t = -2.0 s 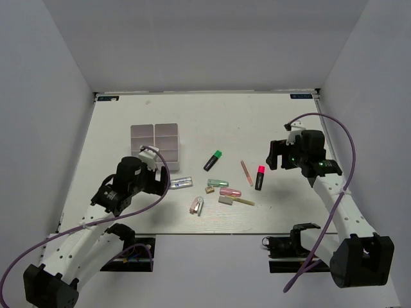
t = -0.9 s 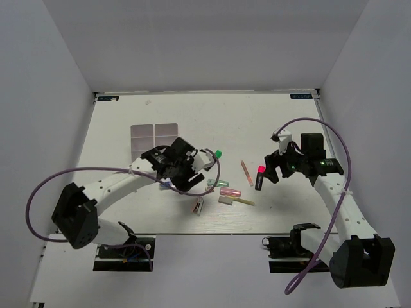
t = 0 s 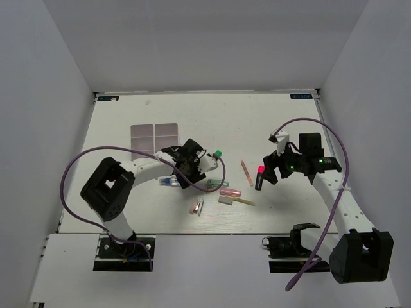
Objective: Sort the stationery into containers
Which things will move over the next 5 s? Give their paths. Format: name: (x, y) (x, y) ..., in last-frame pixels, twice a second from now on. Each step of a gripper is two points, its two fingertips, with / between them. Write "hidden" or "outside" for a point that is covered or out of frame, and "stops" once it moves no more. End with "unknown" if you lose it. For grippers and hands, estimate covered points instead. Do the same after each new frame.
clear bottle with blue cap: (175, 182) (178, 184) (169, 157) (148, 124) (142, 117) (143, 121) (144, 127) (146, 131) stops
robot's left gripper: (185, 177)/(189, 186) (187, 176)/(190, 183) (161, 126)/(169, 129) (145, 110)/(152, 111) (139, 106)/(147, 107) (141, 114)/(148, 115) (140, 121)/(150, 123) (143, 110)/(143, 110) (165, 180)/(181, 185) (164, 183)/(174, 188) (161, 180)/(172, 186)
robot's right gripper: (262, 175)/(275, 164) (262, 176)/(274, 166) (261, 179)/(268, 171) (260, 182)/(265, 173) (259, 183)/(264, 174) (259, 184)/(264, 175) (259, 184)/(264, 175) (262, 176)/(262, 176) (244, 166)/(238, 153) (217, 154)/(209, 145) (217, 167)/(207, 160)

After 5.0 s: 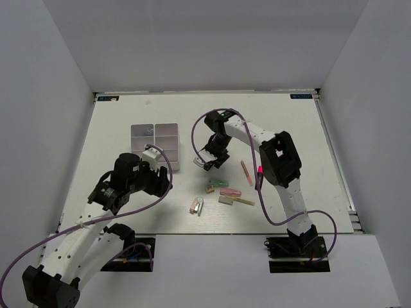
black highlighter with green cap: (213, 160) hidden (214, 160) (215, 161) (202, 142) (175, 112) (163, 116) (163, 120) (166, 126) (164, 135) (164, 135)
robot's left gripper: (161, 180)/(172, 186) (161, 179)/(172, 185) (158, 177)/(170, 183) (154, 176)/(166, 182) (147, 173)/(161, 178) (139, 170)/(154, 174) (137, 169)/(153, 172) (137, 169)/(153, 172) (137, 169)/(153, 172) (144, 171)/(145, 171) (155, 179)/(172, 185)
robot's right gripper: (217, 167)/(207, 160) (214, 169)/(206, 164) (216, 167)/(212, 166) (213, 169)/(211, 165) (197, 144)/(197, 139) (165, 107)/(167, 103) (156, 112)/(158, 109) (157, 116)/(159, 113) (159, 123)/(162, 117) (162, 119)/(162, 119) (226, 146)/(232, 138)

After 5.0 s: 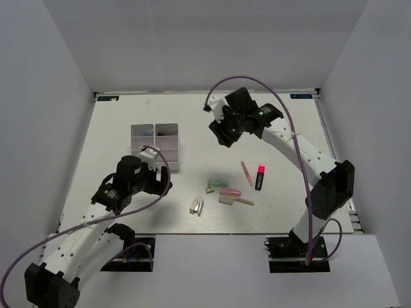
black highlighter with pink cap: (259, 178) (259, 178) (259, 178) (258, 175) (245, 145) (217, 127) (177, 120) (162, 119) (166, 127) (164, 136) (164, 136)
robot's left gripper: (154, 178)/(171, 184) (157, 180)/(173, 187) (157, 179)/(173, 186) (157, 179)/(173, 186) (155, 178)/(172, 185) (140, 172)/(159, 176) (132, 170)/(152, 172) (132, 169)/(152, 171) (132, 169)/(152, 171) (133, 169)/(151, 171) (159, 177)/(173, 181)
robot's right gripper: (220, 142)/(226, 134) (256, 172)/(271, 168) (256, 172)/(269, 172) (259, 178)/(264, 178) (249, 158)/(254, 159) (205, 120)/(209, 117) (164, 110)/(167, 106) (160, 119)/(162, 116) (164, 129)/(166, 125) (163, 124)/(163, 121) (194, 121)/(197, 118)

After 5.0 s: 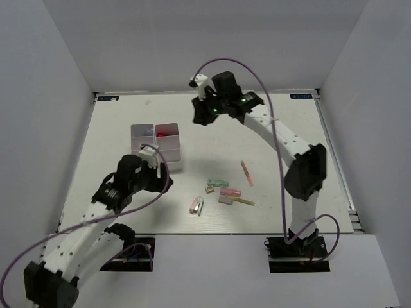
small pink stapler: (196, 206) (196, 206) (196, 206) (196, 206) (182, 192) (140, 154) (138, 150) (143, 144) stops
robot's left gripper: (159, 177)/(173, 181) (187, 193)/(204, 205) (189, 196)/(206, 207) (196, 201)/(202, 205) (186, 185)/(194, 188) (132, 149)/(140, 145) (135, 153)/(139, 145) (139, 147)/(142, 140) (138, 146)/(140, 139) (138, 142)/(140, 135) (138, 145)/(140, 136)
robot's right gripper: (194, 121)/(197, 118) (244, 179)/(260, 173) (245, 170)/(259, 164) (245, 167)/(259, 163) (246, 167)/(260, 164) (248, 167)/(257, 164) stops

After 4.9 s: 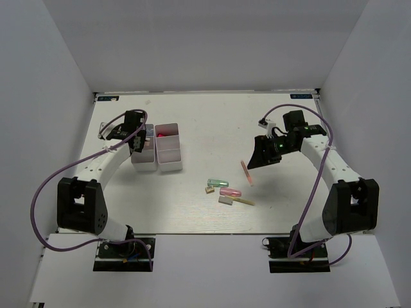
robot's left gripper: (138, 144)/(140, 137) (138, 145)/(140, 135) (180, 140)/(194, 134) (210, 189)/(216, 196) (205, 189)/(213, 198) (208, 186)/(213, 192) (199, 172)/(203, 174) (171, 125)/(175, 125) (168, 137)/(172, 137) (166, 140)/(172, 140) (174, 143)/(174, 143)
robot's right gripper: (248, 167)/(256, 165) (248, 167)/(256, 165) (248, 171)/(256, 167) (257, 172)/(257, 171) stops

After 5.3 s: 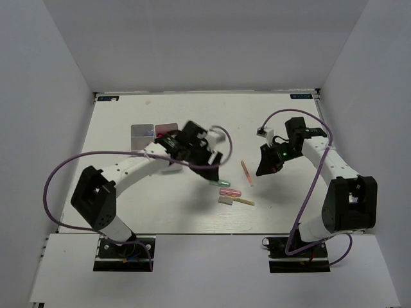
translucent pink tube: (231, 192) (231, 192) hidden hidden hidden hidden (229, 182) stops
gray eraser: (225, 200) (225, 200) hidden hidden hidden hidden hidden (216, 197) hidden hidden (215, 193)
thin yellow pen: (241, 200) (241, 200) (241, 200) (241, 199) (239, 189) (237, 188) stops
robot's left gripper: (206, 172)/(217, 179) (157, 179)/(175, 185) (130, 184)/(150, 182) stops
robot's right gripper: (256, 174)/(256, 174) (239, 199)/(239, 196) (230, 207)/(232, 203) (229, 214)/(233, 202) (231, 205)/(236, 192) (228, 202)/(232, 191) (221, 204)/(223, 191) (219, 198)/(219, 193) (220, 206)/(220, 189) (211, 197)/(211, 188) (211, 194)/(211, 193)

